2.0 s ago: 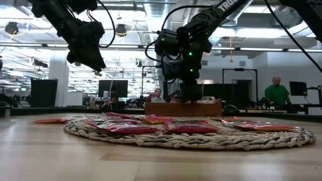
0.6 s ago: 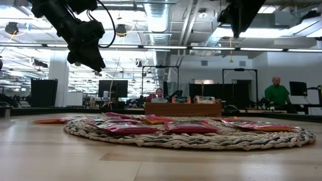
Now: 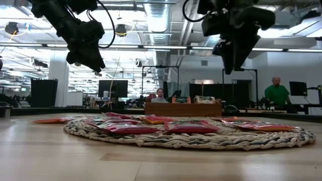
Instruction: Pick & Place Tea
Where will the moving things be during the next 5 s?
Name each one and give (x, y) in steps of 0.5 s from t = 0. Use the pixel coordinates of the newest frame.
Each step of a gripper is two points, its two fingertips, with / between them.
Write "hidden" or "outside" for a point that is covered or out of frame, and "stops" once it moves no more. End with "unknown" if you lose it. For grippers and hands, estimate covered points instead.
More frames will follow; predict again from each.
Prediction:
orange tea packet: (232, 121) (232, 121) (232, 121) (233, 120) (234, 114) (222, 99) (190, 73) (185, 76) (185, 83) (185, 90) (185, 96)
robot's right gripper: (237, 69)/(229, 74) (239, 103)/(227, 104) (232, 113)/(222, 113) (233, 127)/(223, 126) (228, 116)/(225, 116) (221, 96)/(221, 96) (188, 67)/(188, 67) (184, 73)/(184, 73) (184, 82)/(184, 82) (184, 90)/(184, 90) (185, 92)/(185, 92)

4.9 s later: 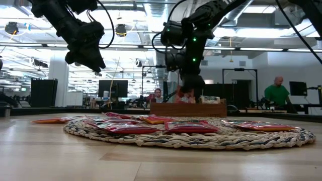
orange tea packet: (185, 96) (186, 96) (187, 96) (187, 97) (187, 98) (190, 105) stops
robot's right gripper: (184, 92)/(184, 92) (187, 91)/(187, 91) (188, 93)/(188, 93) (187, 93)/(187, 93) (187, 96)/(187, 96) (188, 104)/(188, 104) (188, 103)/(187, 99) (202, 84)/(200, 80) (232, 75)/(231, 74) (251, 97)/(251, 97) (245, 104)/(245, 104)

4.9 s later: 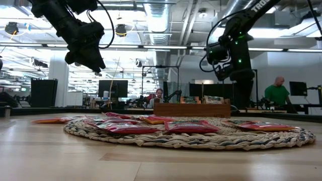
orange tea packet: (190, 105) (190, 105) (187, 105) (182, 105) (178, 105) stops
wooden tea box: (192, 110) (192, 110) (190, 110) (184, 110) (179, 109) stops
robot's right gripper: (247, 103)/(247, 103) (235, 105)/(235, 105) (226, 104)/(226, 104) (218, 102)/(218, 102) (212, 100)/(212, 100) (226, 90)/(226, 90) (252, 24)/(251, 25) (260, 50)/(250, 62) (255, 84)/(241, 93) (254, 91)/(239, 98) (249, 123)/(237, 124)

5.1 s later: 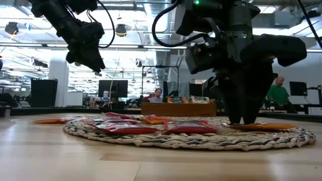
orange tea packet: (261, 126) (259, 125) (235, 93) (212, 62) (192, 39) (185, 54) (182, 70) (180, 85) (179, 95) (179, 99) (178, 102)
robot's left gripper: (101, 71)/(105, 68) (101, 71)/(105, 68) (101, 71)/(105, 68) (102, 70)/(106, 67) (103, 69)/(107, 66) (103, 69)/(107, 66) (103, 69)/(107, 66) (107, 67)/(110, 64) stops
robot's right gripper: (250, 126)/(238, 127) (245, 126)/(241, 126) (232, 111)/(232, 111) (198, 48)/(198, 48) (192, 32)/(192, 32) (185, 43)/(185, 43) (181, 65)/(181, 65) (178, 78)/(178, 78) (177, 87)/(177, 87) (175, 89)/(175, 89) (176, 94)/(176, 94)

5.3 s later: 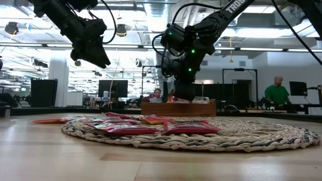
robot's left gripper: (106, 67)/(110, 64) (106, 67)/(110, 64) (106, 67)/(110, 64) (102, 70)/(104, 67) (78, 75)/(79, 70) (62, 102)/(62, 100) (82, 99)/(81, 98) (87, 97)/(87, 98) (83, 107)/(82, 107) (76, 112)/(70, 113) (67, 126)/(59, 128)
robot's right gripper: (176, 94)/(176, 94) (175, 95)/(175, 92) (176, 60)/(176, 56) (221, 40)/(220, 41) (240, 45)/(240, 47) (239, 41)/(238, 45) (237, 40)/(237, 44) (237, 39)/(236, 43) (236, 36)/(235, 40) stops

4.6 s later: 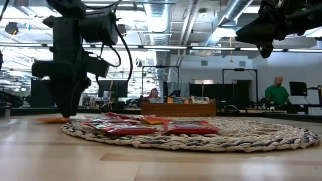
orange tea packet: (58, 120) (56, 118) (63, 117) (109, 70) (166, 23) (165, 23) (160, 27) (159, 30) (165, 26) (167, 26) (168, 29)
robot's left gripper: (73, 116)/(67, 118) (66, 126)/(59, 128) (68, 120)/(68, 120) (128, 60)/(128, 60) (169, 21)/(169, 21) (167, 21)/(167, 21) (163, 25)/(163, 25) (163, 28)/(163, 28) (168, 23)/(168, 23) stops
robot's right gripper: (236, 35)/(235, 39) (236, 34)/(235, 38) (236, 34)/(235, 39) (233, 25)/(232, 30) (201, 11)/(201, 19) (176, 17)/(178, 27) (171, 19)/(172, 30) (170, 16)/(171, 29) (170, 19)/(172, 31) (171, 25)/(171, 26) (172, 30)/(172, 30)

